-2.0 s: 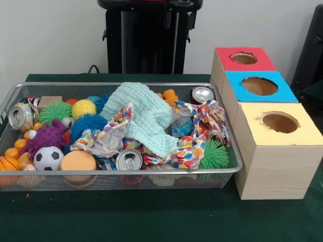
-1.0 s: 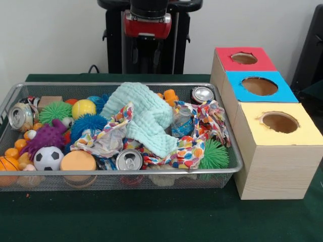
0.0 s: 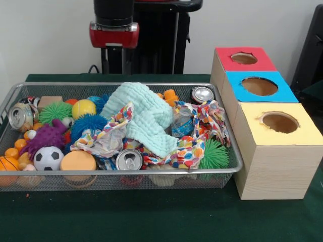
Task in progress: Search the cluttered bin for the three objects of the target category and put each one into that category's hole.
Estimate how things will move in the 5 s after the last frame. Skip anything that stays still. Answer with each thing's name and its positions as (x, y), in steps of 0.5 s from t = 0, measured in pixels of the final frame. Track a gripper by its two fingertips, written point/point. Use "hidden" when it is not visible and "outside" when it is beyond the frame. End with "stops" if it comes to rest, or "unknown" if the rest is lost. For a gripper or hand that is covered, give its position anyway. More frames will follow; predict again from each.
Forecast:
gripper: (124, 75)/(107, 75) (109, 83)/(90, 82) (99, 95)/(79, 95) (80, 109)/(59, 108) (56, 123)/(34, 123) (42, 132)/(20, 132) (35, 140)/(12, 140) (31, 152)/(8, 152) (37, 164)/(15, 165) (40, 173)/(18, 174) (39, 181)/(17, 182)

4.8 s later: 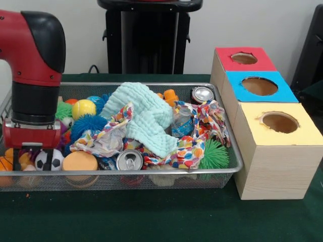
gripper: (39, 181)/(17, 181) (21, 184)/(21, 184) (24, 183)/(24, 183) (32, 140)/(32, 140) (31, 99)/(31, 99) (40, 99)/(18, 98) (35, 111)/(11, 109) (49, 129)/(26, 128) (59, 144)/(37, 145) (51, 149)/(30, 149) (46, 151)/(25, 151)

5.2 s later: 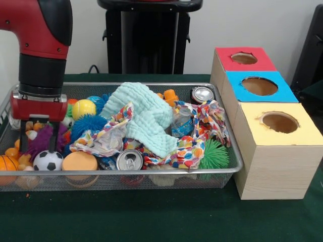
small soccer ball: (48, 164) (48, 164) (49, 164) (49, 164) (50, 164) (50, 164) (50, 164) (51, 163) (55, 161) (58, 160) (58, 161)
toy hamburger: (80, 169) (80, 169) (80, 169) (80, 169) (81, 169) (81, 169) (81, 169) (82, 169) (85, 169) (88, 169) (88, 169)
gripper: (46, 152)/(24, 152) (44, 153)/(22, 153) (23, 152)/(1, 151) (10, 155)/outside (25, 164)/(2, 163) (23, 167)/(1, 166) (23, 167)/(1, 166) (24, 166)/(2, 165) (30, 161)/(8, 160) (35, 160)/(13, 159) (35, 164)/(14, 163)

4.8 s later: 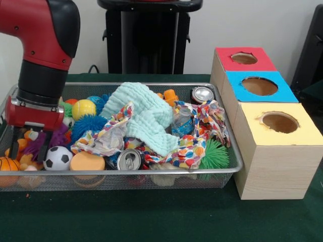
small plush monkey: (29, 172) (29, 172) (29, 172) (29, 172) (30, 172) (38, 170) (41, 169) (42, 169) (42, 169) (43, 168) (41, 166)
gripper: (35, 162)/(14, 160) (34, 170)/(12, 168) (32, 178)/(10, 175) (31, 183)/(9, 181) (33, 183)/(12, 181) (49, 180)/(30, 178) (51, 180)/(32, 178) (51, 182)/(31, 180) (52, 182)/(31, 180) (51, 182)/(31, 180) (48, 180)/(28, 177)

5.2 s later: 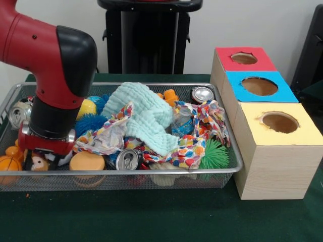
small plush monkey: (39, 164) (37, 161) (36, 157) (34, 151) (32, 145) (36, 144) (38, 142) (43, 142) (51, 144) (63, 145) (71, 141)
small soccer ball: (59, 153) (56, 150) (56, 147) (57, 145) (59, 152) (61, 153) (63, 152) (67, 151) (75, 152) (86, 153) (92, 150)
purple puffer toy: (47, 135) (46, 132) (45, 130) (44, 129) (43, 129) (44, 130) (45, 130) (48, 132) (49, 136) (50, 140) (47, 142)
toy hamburger: (87, 169) (87, 169) (87, 169) (87, 169) (87, 169) (87, 169) (88, 169) (90, 169) (100, 168) (113, 168) (117, 168)
crushed black and red can: (132, 166) (132, 166) (132, 166) (132, 166) (132, 166) (132, 166) (132, 166) (133, 165) (136, 164) (140, 162) (142, 161)
crumpled polka-dot paper: (107, 134) (107, 134) (107, 134) (107, 134) (107, 134) (107, 134) (108, 133) (110, 132) (113, 129) (117, 126) (119, 126)
blue puffer ball: (90, 130) (90, 130) (90, 130) (90, 130) (90, 130) (90, 130) (91, 130) (91, 129) (93, 129) (94, 128) (97, 127)
pale patterned drink can: (23, 114) (23, 111) (23, 106) (23, 101) stops
long orange building block: (25, 143) (25, 141) (26, 139) stops
gripper: (44, 175)/(26, 172) (36, 172)/(34, 172) (33, 169)/(31, 169) (34, 157)/(32, 157) (32, 152)/(29, 151) (37, 150)/(34, 149) (42, 147)/(39, 147) (43, 146)/(41, 145) (53, 147)/(51, 147) (67, 149)/(64, 149) (73, 144)/(71, 143)

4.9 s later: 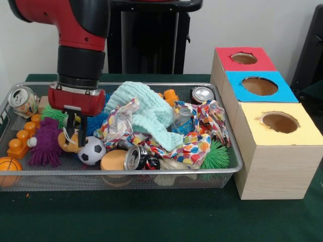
small plush monkey: (71, 141) (74, 138) (77, 135) (88, 132) (98, 129) (102, 129) (102, 130) (111, 133) (128, 131) (133, 130) (138, 130)
small soccer ball: (91, 150) (93, 149) (95, 149) (90, 161) (88, 169) stops
crushed black and red can: (142, 161) (143, 161) (143, 161) (143, 161) (143, 160) (143, 160) (143, 160) (148, 160) (159, 158) (160, 156) (162, 155)
crumpled polka-dot paper: (119, 126) (120, 126) (121, 126) (121, 126) (123, 127) (124, 128) (124, 128) (131, 130) (146, 130) (150, 129) (155, 129)
mint green cloth: (144, 113) (144, 113) (145, 113) (145, 113) (145, 113) (145, 113) (145, 113) (147, 113) (150, 112) stops
blue puffer ball: (96, 127) (98, 127) (100, 126) (100, 127) (100, 129) (100, 131) (100, 132) (104, 134) (112, 134) (115, 134) (118, 134)
gripper: (73, 145)/(71, 145) (75, 142)/(72, 141) (79, 139)/(76, 139) (85, 136)/(83, 135) (103, 132)/(101, 132) (106, 133)/(104, 133) (104, 134)/(102, 134) (112, 137)/(110, 136) (132, 135)/(130, 134) (140, 133)/(138, 132) (141, 133)/(139, 132)

